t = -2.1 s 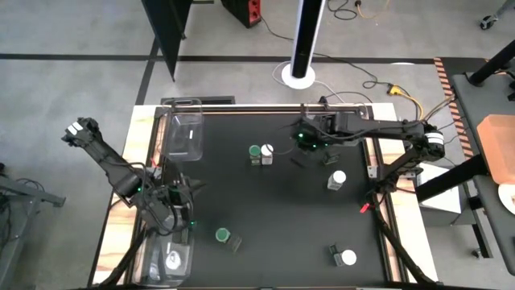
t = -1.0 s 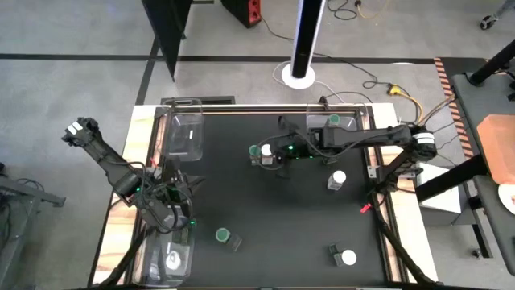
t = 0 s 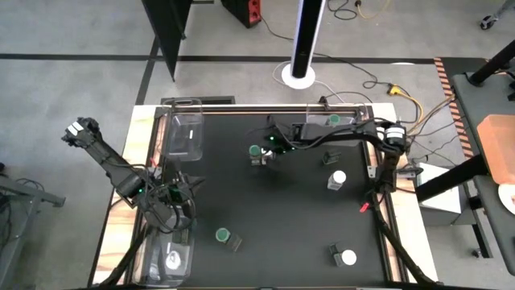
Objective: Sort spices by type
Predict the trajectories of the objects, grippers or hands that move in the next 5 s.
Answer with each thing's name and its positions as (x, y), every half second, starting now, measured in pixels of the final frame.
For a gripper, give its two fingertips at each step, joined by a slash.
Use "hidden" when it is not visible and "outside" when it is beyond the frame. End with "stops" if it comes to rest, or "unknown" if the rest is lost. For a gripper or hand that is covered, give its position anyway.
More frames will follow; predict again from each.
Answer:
white-capped spice bottle: (267, 155) (271, 153) (268, 159) (255, 173) (244, 177) (240, 177) (238, 178) (235, 182) (235, 190) stops
left gripper: (206, 180)/(180, 169) (206, 180)/(180, 169) (209, 185)/(185, 171) (217, 193)/(201, 174) (228, 193)/(220, 173) (238, 187)/(231, 171) (238, 186)/(234, 172) (238, 188)/(236, 176) (239, 196)/(238, 182) (240, 195)/(239, 180) (242, 193)/(241, 179)
right gripper: (266, 162)/(266, 151) (269, 160)/(269, 149) (268, 166)/(266, 154) (257, 179)/(254, 167) (247, 183)/(244, 171) (245, 184)/(243, 171) (251, 184)/(248, 166) (257, 186)/(254, 163) (254, 195)/(248, 169) (250, 195)/(242, 171) (247, 195)/(240, 172)

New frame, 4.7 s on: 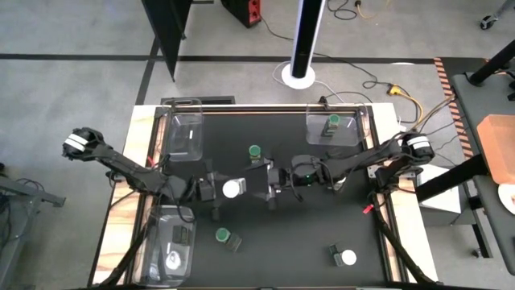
white-capped spice bottle: (235, 188) (238, 188) (242, 188) (245, 184) (248, 181) (250, 180) (253, 179) (254, 175) (252, 168) hidden hidden
left gripper: (241, 193)/(239, 179) (244, 193)/(242, 179) (246, 193)/(245, 179) (244, 193)/(237, 173) (243, 194)/(233, 169) (246, 193)/(239, 168) (250, 192)/(244, 167) (252, 187)/(249, 165) (252, 176)/(250, 161) (236, 163)/(233, 153) (209, 149)/(203, 142)
right gripper: (249, 194)/(241, 170) (246, 195)/(240, 173) (243, 196)/(238, 177) (245, 192)/(242, 176) (249, 188)/(246, 174) (252, 187)/(249, 173) (255, 185)/(252, 172) (257, 182)/(255, 169) (257, 174)/(256, 162) (261, 172)/(259, 159) (266, 173)/(264, 159)

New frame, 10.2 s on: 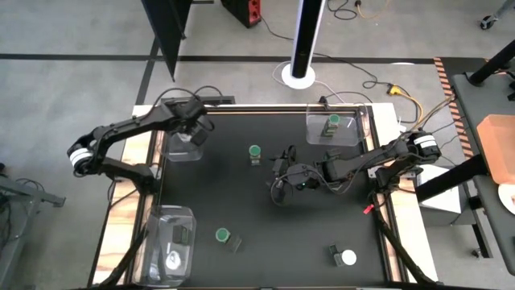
left gripper: (193, 140)/(175, 130) (205, 151)/(195, 136) (210, 170)/(204, 150) (208, 177)/(202, 157) (208, 177)/(202, 157) (208, 177)/(202, 157) (208, 177)/(202, 157) (208, 177)/(202, 157) (209, 177)/(202, 157) (210, 179)/(203, 158) (213, 180)/(206, 160)
right gripper: (271, 173)/(270, 159) (274, 176)/(273, 161) (284, 181)/(283, 162) (299, 181)/(297, 160) (313, 178)/(312, 157) (321, 175)/(319, 154) (326, 172)/(325, 151) (331, 169)/(329, 149) (329, 168)/(327, 148) (321, 170)/(319, 150) (307, 196)/(303, 174)

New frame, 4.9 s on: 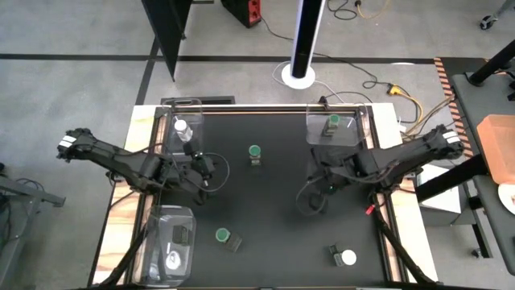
left gripper: (212, 180)/(206, 160) (216, 178)/(208, 158) (223, 196)/(213, 176) (217, 215)/(208, 196) (223, 214)/(215, 194) (229, 214)/(223, 193) (240, 194)/(237, 174) (252, 167)/(251, 146) (257, 166)/(255, 148) (257, 165)/(256, 150) (257, 164)/(256, 152)
right gripper: (311, 192)/(307, 169) (294, 215)/(289, 193) (305, 235)/(300, 213) (295, 238)/(296, 215) (289, 233)/(291, 210) (283, 227)/(287, 204) (285, 219)/(291, 194) (296, 201)/(311, 176) stops

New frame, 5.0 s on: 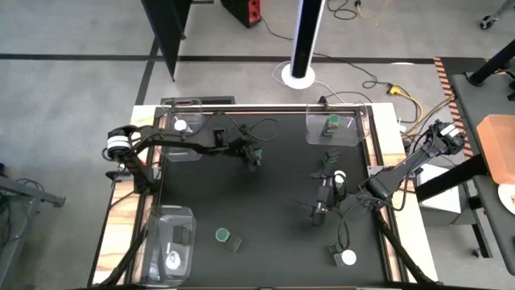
green-capped spice bottle: (256, 155) (267, 175) (273, 184) (275, 191) (276, 199) (277, 212) (278, 226) (278, 225) (278, 225) (277, 219) (271, 192)
left gripper: (257, 164)/(256, 152) (266, 180)/(270, 170) (272, 190)/(276, 179) (272, 196)/(277, 185) (268, 203)/(275, 189) (258, 214)/(270, 194) (249, 225)/(266, 198) (257, 226)/(270, 205) (266, 227)/(275, 211) (272, 223)/(278, 212) (270, 198)/(273, 186)
right gripper: (297, 201)/(311, 176) (294, 201)/(303, 178) (282, 207)/(292, 184) (277, 204)/(285, 188) (278, 207)/(281, 195) (280, 221)/(279, 208) (282, 234)/(276, 221) (283, 233)/(276, 220) (283, 232)/(277, 220) (284, 228)/(278, 214) (289, 209)/(286, 183)

